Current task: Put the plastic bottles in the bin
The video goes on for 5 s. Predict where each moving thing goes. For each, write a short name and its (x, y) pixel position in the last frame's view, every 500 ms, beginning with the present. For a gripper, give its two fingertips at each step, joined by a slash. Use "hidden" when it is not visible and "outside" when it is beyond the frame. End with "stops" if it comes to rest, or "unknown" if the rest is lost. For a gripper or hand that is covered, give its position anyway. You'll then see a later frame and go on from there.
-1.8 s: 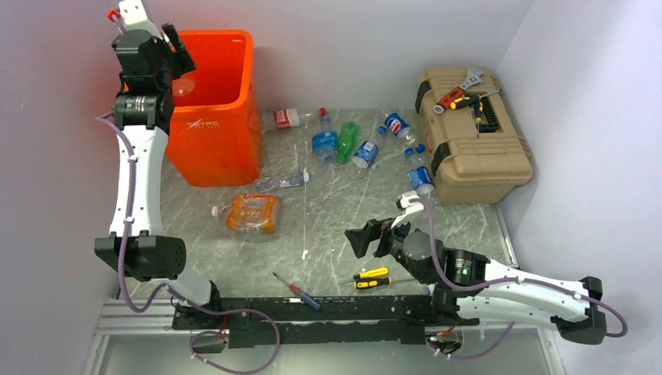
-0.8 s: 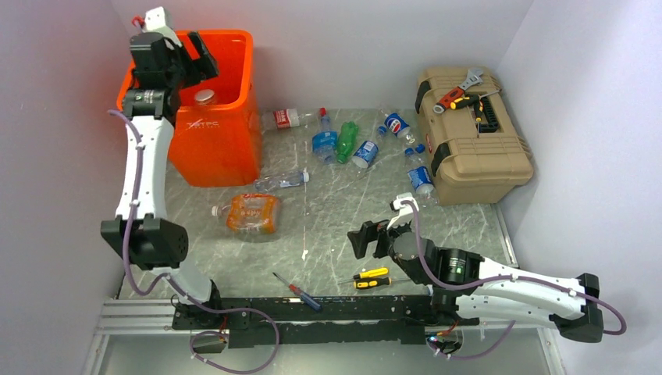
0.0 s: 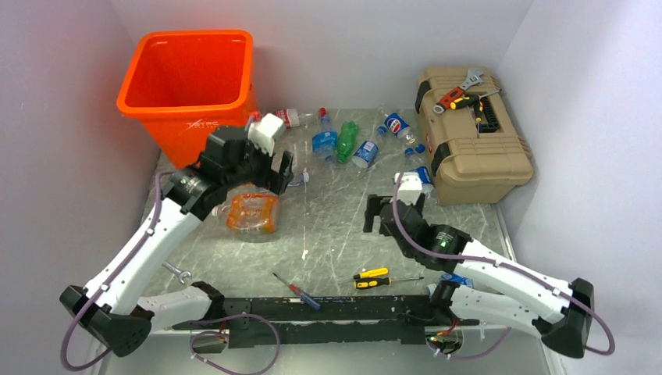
blue-label water bottle: (367, 151) (367, 151) (367, 151) (368, 150) (370, 148) hidden (331, 180) (328, 198) (327, 205) (325, 205) (321, 207)
robot's left gripper: (264, 158)/(292, 175) (262, 174)/(290, 186) (256, 175)/(286, 180) (255, 174)/(285, 179) (257, 175)/(286, 180) (256, 175)/(286, 180) (280, 169)/(302, 184) (317, 180)/(328, 193) (322, 179)/(326, 184) stops
robot's right gripper: (367, 211)/(398, 211) (393, 207)/(422, 215) (363, 173)/(389, 184) (361, 155)/(382, 171) (361, 156)/(375, 166) (364, 164)/(376, 170) (332, 226)/(345, 216) (327, 234)/(339, 222) (325, 231)/(338, 219) (313, 236)/(336, 215) (315, 232)/(325, 222)

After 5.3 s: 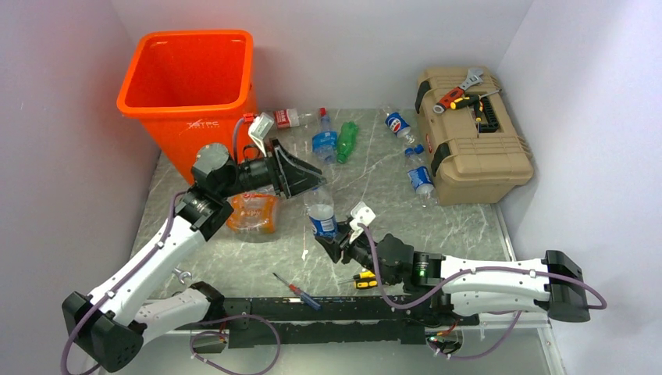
blue-label water bottle: (321, 208) (328, 207) (325, 207) (320, 204) (239, 113) hidden hidden (221, 97) hidden (228, 101) (228, 101)
robot's left gripper: (321, 171)/(326, 179) (324, 172)/(330, 178) (327, 181)/(333, 187) (322, 173)/(328, 179) (223, 51)/(241, 56) (149, 29)/(165, 27) (159, 79)/(171, 76) (178, 70)/(212, 63) (262, 65)/(298, 84) (291, 184)/(312, 209) (293, 191)/(314, 215)
robot's right gripper: (317, 234)/(327, 224) (321, 229)/(332, 219) (318, 229)/(329, 220) (309, 234)/(336, 213) (328, 226)/(358, 211) (340, 239)/(368, 224) (341, 241)/(369, 226) (340, 242)/(368, 227) (343, 217)/(373, 209) (370, 189)/(401, 193) (403, 191)/(432, 196)

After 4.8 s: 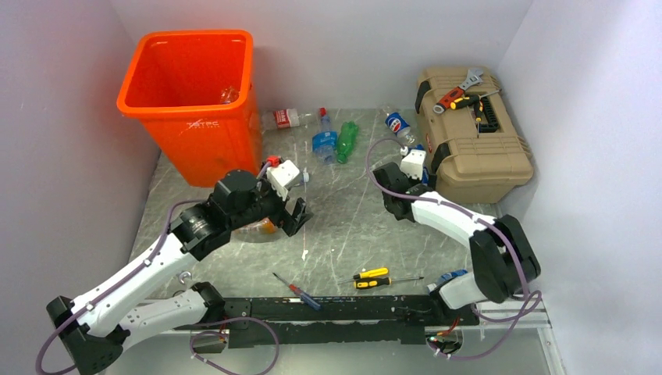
blue-label water bottle: (419, 176) hidden hidden hidden hidden (367, 162) (348, 167) (336, 174) (337, 176) (335, 177) (316, 163)
robot's left gripper: (291, 189)/(312, 213) (295, 191)/(316, 215) (296, 191)/(316, 215) (296, 192)/(317, 216) (297, 193)/(317, 217) (295, 191)/(317, 215) (282, 177)/(308, 196) (307, 143)/(331, 159) (327, 144)/(343, 154) (335, 148)/(343, 153) (328, 147)/(337, 154)
robot's right gripper: (400, 190)/(428, 196) (409, 188)/(436, 192) (397, 192)/(424, 195) (392, 192)/(420, 195) (390, 187)/(413, 190) (380, 199)/(399, 200) (343, 203)/(360, 194) (328, 213)/(341, 200) (326, 212)/(339, 198) (326, 214)/(338, 200) (319, 205)/(343, 188)

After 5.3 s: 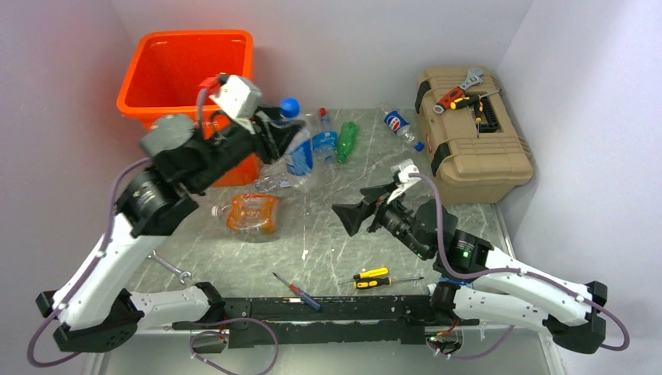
blue-label water bottle: (297, 147) (223, 69) (205, 70) (224, 87) (224, 95) stops
green plastic bottle: (346, 142) (346, 142) (346, 142) (346, 142) (346, 142) (346, 142) (346, 142) (346, 142) (349, 143) (352, 145) (357, 151)
robot's left gripper: (292, 110)/(304, 120) (200, 17)/(220, 22) (180, 38)/(194, 37) (215, 71)/(227, 70) (201, 84)/(232, 81) (230, 48)/(269, 59) (292, 165)/(315, 187) (291, 188)/(312, 211) stops
robot's right gripper: (334, 204)/(361, 188) (349, 222)/(377, 208) (352, 224)/(379, 210) (350, 224)/(377, 211) (349, 225)/(377, 211) (348, 221)/(377, 209) (360, 193)/(390, 195) (351, 151)/(376, 161) (345, 135)/(367, 145) (342, 137)/(362, 146) (348, 143)/(361, 150)

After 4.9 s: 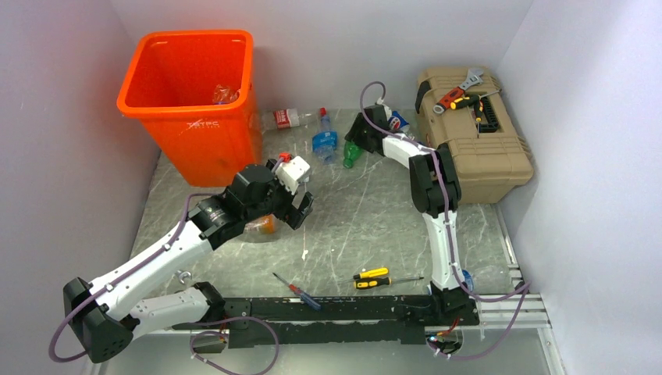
green plastic bottle: (354, 146) (364, 161) (351, 195) (352, 194) (353, 193) (347, 196) (337, 203) (327, 210) (327, 218) (328, 221) (342, 203)
robot's left gripper: (288, 186)/(311, 209) (285, 185)/(309, 207) (293, 190)/(314, 214) (334, 210)/(342, 233) (341, 217)/(346, 230) (343, 218)/(346, 224) (323, 190)/(328, 198) (300, 197)/(298, 207) (310, 194)/(305, 199) (312, 198)/(307, 203) (312, 176)/(305, 203)
robot's right gripper: (347, 139)/(359, 146) (357, 150)/(370, 158) (340, 184)/(351, 182) (343, 185)/(350, 183) (344, 181)/(350, 179) (345, 181)/(351, 179) (355, 184)/(374, 176) (373, 184)/(400, 173) (337, 229)/(358, 214) (328, 236)/(343, 225) (345, 224)/(358, 213)

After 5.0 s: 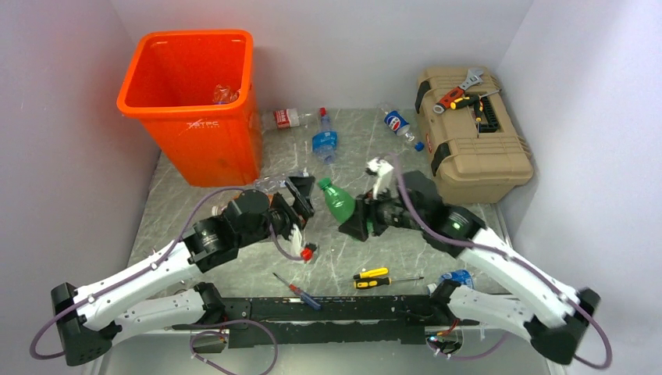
green plastic bottle: (339, 204) (366, 192) (362, 187) (361, 186) (338, 162) (257, 92) (207, 64) hidden hidden hidden (206, 105)
robot's left gripper: (314, 180)/(304, 204) (322, 163)/(345, 190) (358, 160)/(371, 170) (364, 166)/(375, 175) (356, 162)/(362, 167) (194, 33)/(211, 35) (186, 30)/(198, 29) (213, 69)/(223, 68) (186, 72)/(221, 65) (241, 94)/(280, 108) (224, 197)/(258, 208)
robot's right gripper: (341, 226)/(354, 216) (357, 213)/(371, 203) (351, 208)/(363, 197) (350, 208)/(363, 197) (347, 212)/(367, 196) (370, 207)/(394, 194) (362, 213)/(385, 204) (359, 215)/(383, 208) (362, 211)/(387, 205) (357, 209)/(384, 203) (320, 211)/(345, 205)

